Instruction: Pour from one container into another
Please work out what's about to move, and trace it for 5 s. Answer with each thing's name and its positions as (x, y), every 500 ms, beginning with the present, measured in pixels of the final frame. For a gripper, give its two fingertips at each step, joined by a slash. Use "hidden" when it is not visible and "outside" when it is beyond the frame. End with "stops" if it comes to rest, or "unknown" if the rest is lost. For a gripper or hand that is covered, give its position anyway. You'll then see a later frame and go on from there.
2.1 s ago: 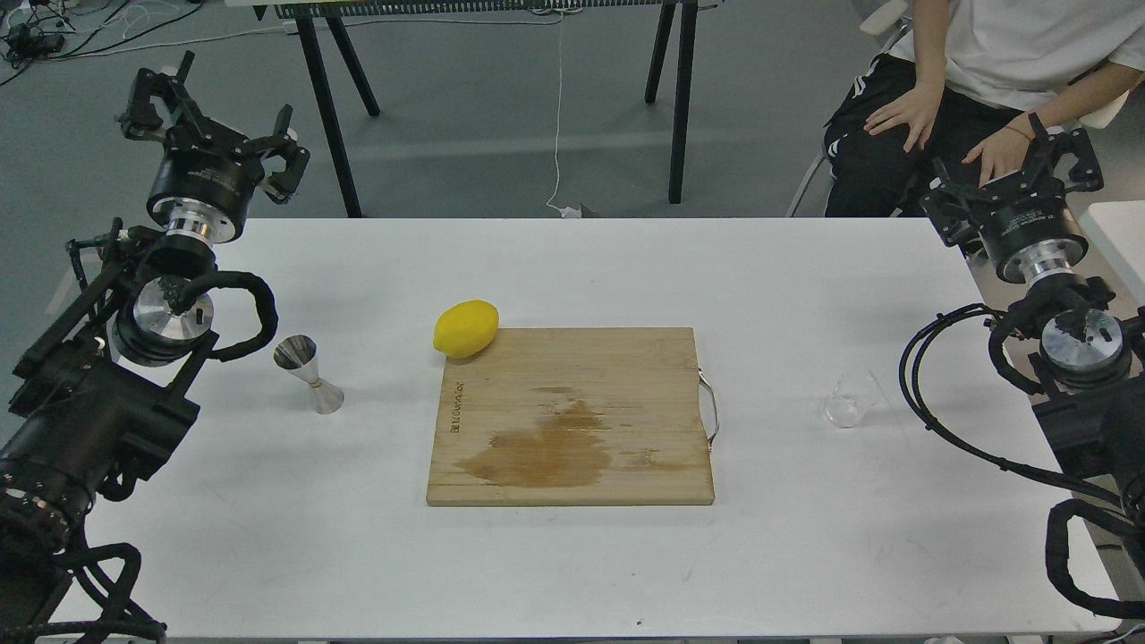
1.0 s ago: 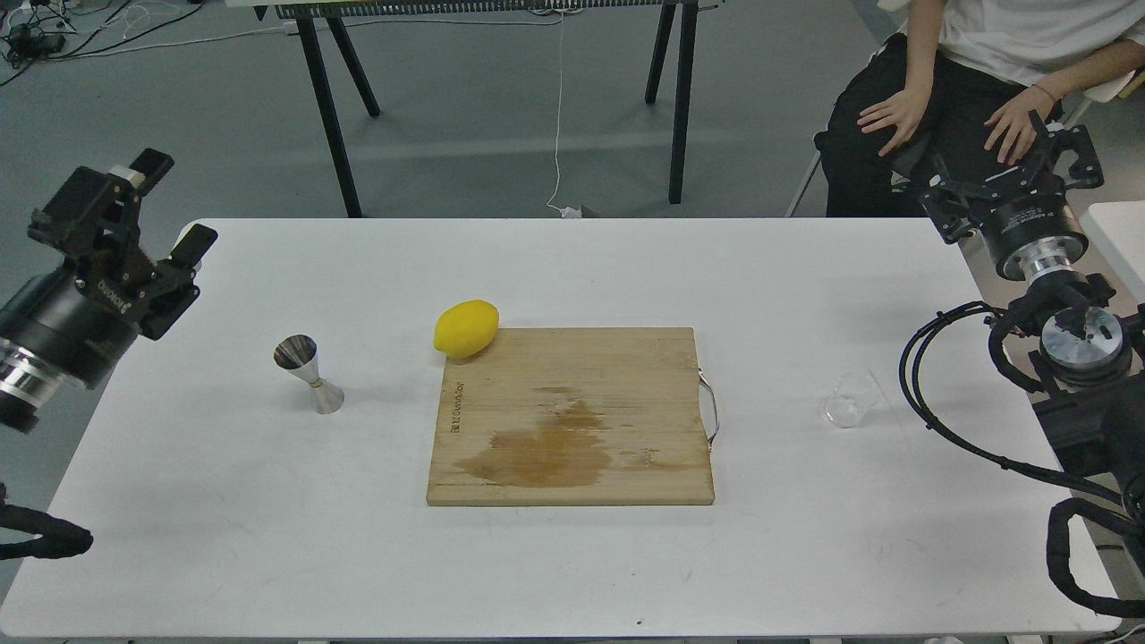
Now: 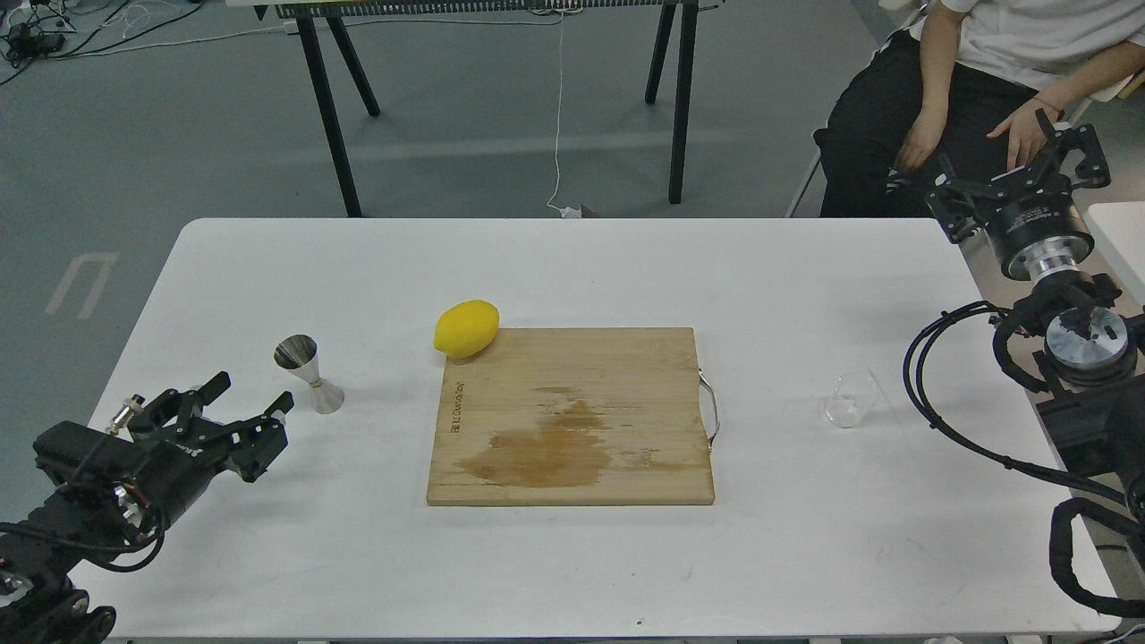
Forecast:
steel jigger: (309, 374) (310, 372) (311, 370) (354, 346) (479, 294) (561, 323) (572, 337) (572, 344) (573, 358) stops
robot's left gripper: (280, 396)/(220, 377) (321, 385)/(271, 370) (323, 370)/(307, 366) (329, 320)/(317, 316) (452, 264)/(442, 258) (578, 340)/(569, 332) (575, 344)/(562, 333) (579, 345)/(563, 330) (585, 351)/(559, 328) (607, 363)/(560, 321) (649, 257)/(593, 214)
robot's right gripper: (1031, 120)/(943, 159) (1033, 118)/(944, 157) (1040, 117)/(951, 157) (1040, 120)/(951, 160) (1054, 122)/(964, 163) (1064, 129)/(974, 170) (1064, 133)/(974, 174) (1064, 137)/(975, 178) (1065, 139)/(975, 180) (1066, 140)/(977, 180) (1075, 140)/(985, 181)

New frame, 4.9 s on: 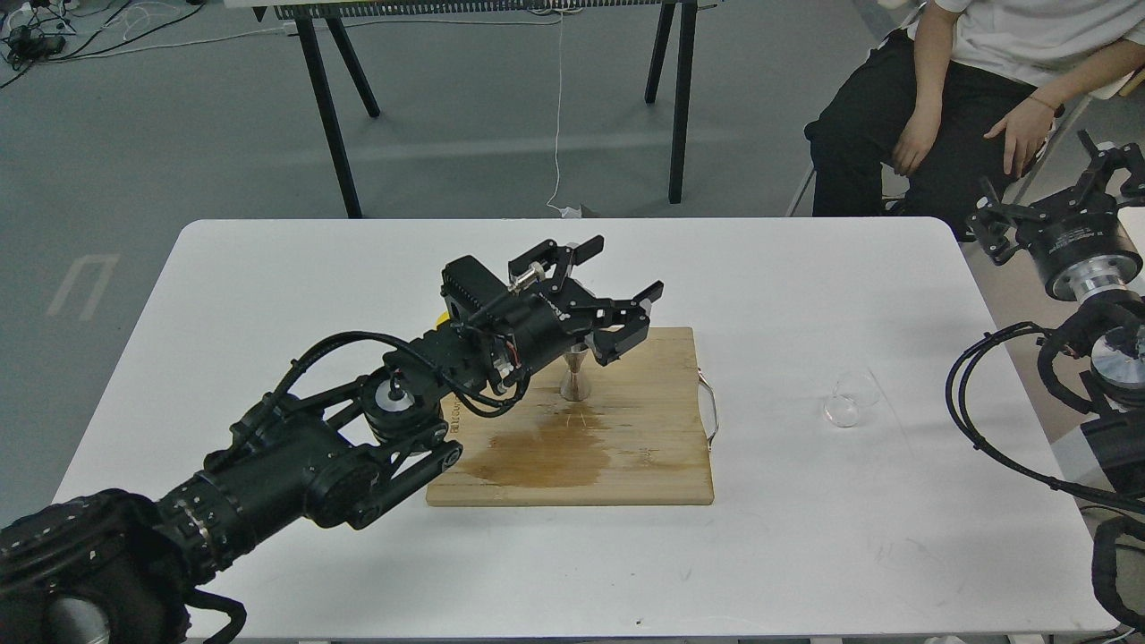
small clear glass cup: (852, 399) (852, 399) (852, 399) (852, 399) (852, 399) (852, 399) (852, 399) (852, 399) (848, 393) (810, 337) (773, 282)
robot's left gripper: (647, 293)/(593, 250) (555, 56)/(500, 68) outside/(295, 40) (157, 123)/(247, 165) (172, 130)/(259, 174) (185, 127)/(270, 171) (171, 130)/(257, 174) (162, 133)/(248, 177) (155, 135)/(241, 178) (153, 131)/(239, 175) (120, 125)/(211, 170)
robot's right gripper: (1074, 141)/(984, 182) (1074, 140)/(984, 181) (1084, 138)/(992, 178) (1088, 155)/(995, 187) (1083, 242)/(986, 269) (990, 394)/(911, 413) (910, 417)/(842, 438) (880, 398)/(817, 414) (863, 398)/(825, 405) (850, 395)/(826, 401) (814, 298)/(789, 312)

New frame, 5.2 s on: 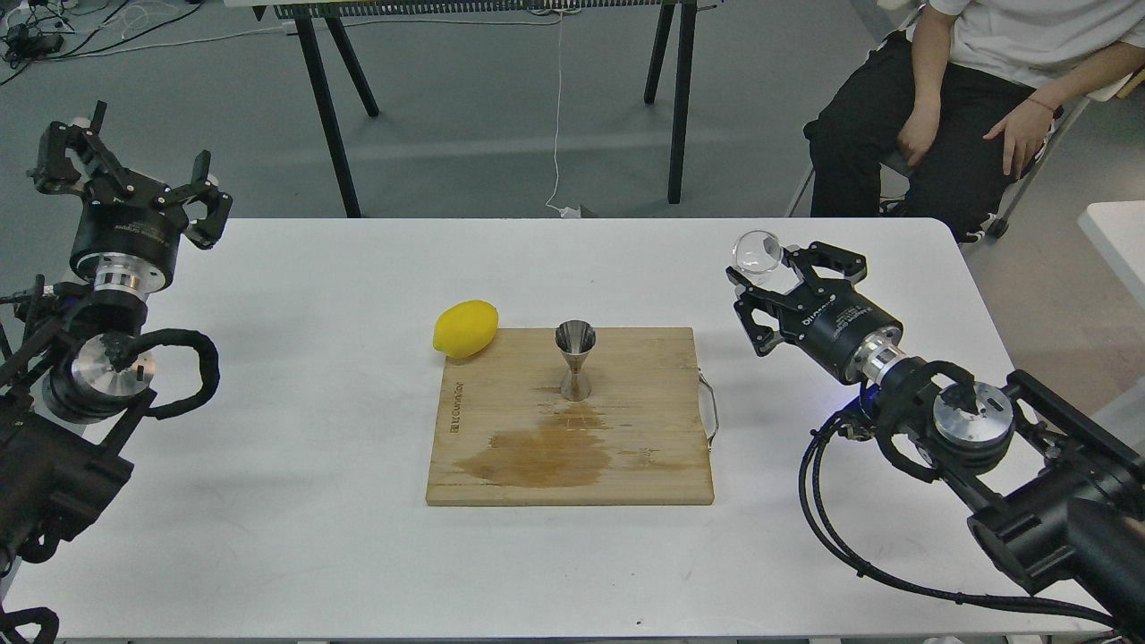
small clear glass cup: (757, 258) (643, 272) (604, 294) (586, 304) (589, 299) (595, 293) (596, 290) (596, 287) (590, 289) (579, 293) (572, 293)
robot's left gripper: (118, 124)/(208, 170) (109, 126)/(200, 172) (109, 127)/(200, 173) (106, 126)/(197, 172) (106, 126)/(197, 172) (104, 126)/(196, 172) (104, 124)/(196, 170) (97, 122)/(190, 168) stops
robot's right gripper: (766, 253)/(743, 270) (633, 262)/(618, 286) (605, 282)/(597, 308) (594, 284)/(589, 310) (587, 280)/(586, 306) (602, 269)/(603, 295) (595, 270)/(599, 294) (595, 268)/(601, 289) (589, 273)/(598, 291) (573, 276)/(583, 294) (565, 278)/(577, 291)

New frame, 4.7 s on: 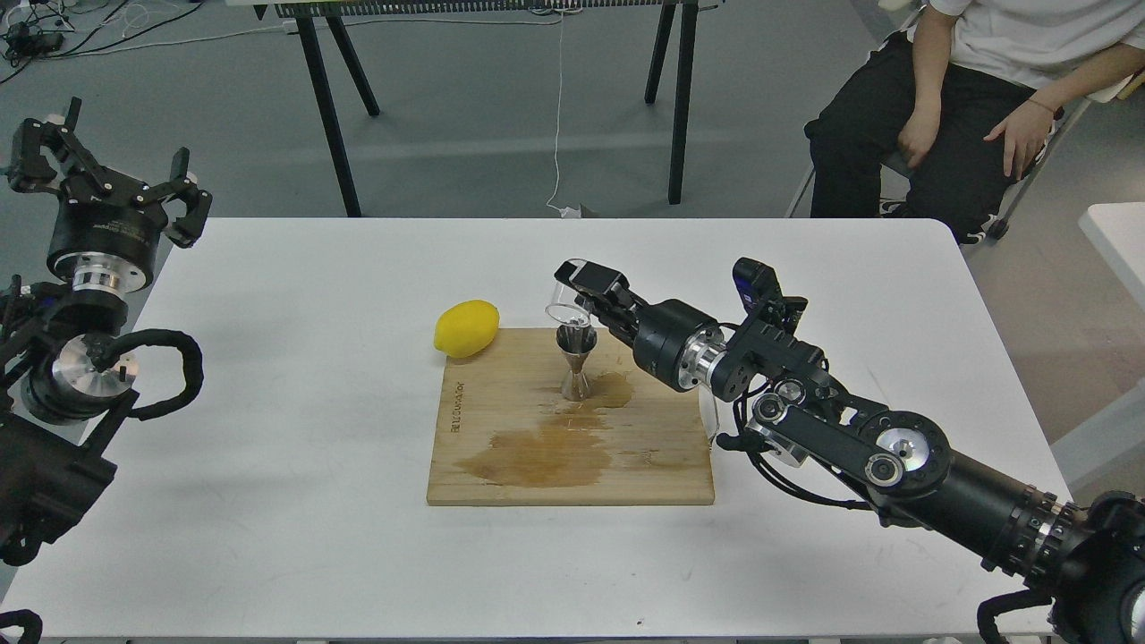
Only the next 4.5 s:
small clear glass cup: (572, 293) (571, 292) (671, 269) (772, 269) (841, 363) (845, 393) stops
robot's right gripper: (566, 281)/(578, 297) (561, 281)/(575, 291) (642, 228)/(646, 250) (793, 267)/(775, 292) (867, 356)/(843, 369) (853, 394)/(818, 409) (857, 391)/(820, 407) (863, 382)/(819, 401) (878, 380)/(818, 406) (892, 212)/(826, 257)

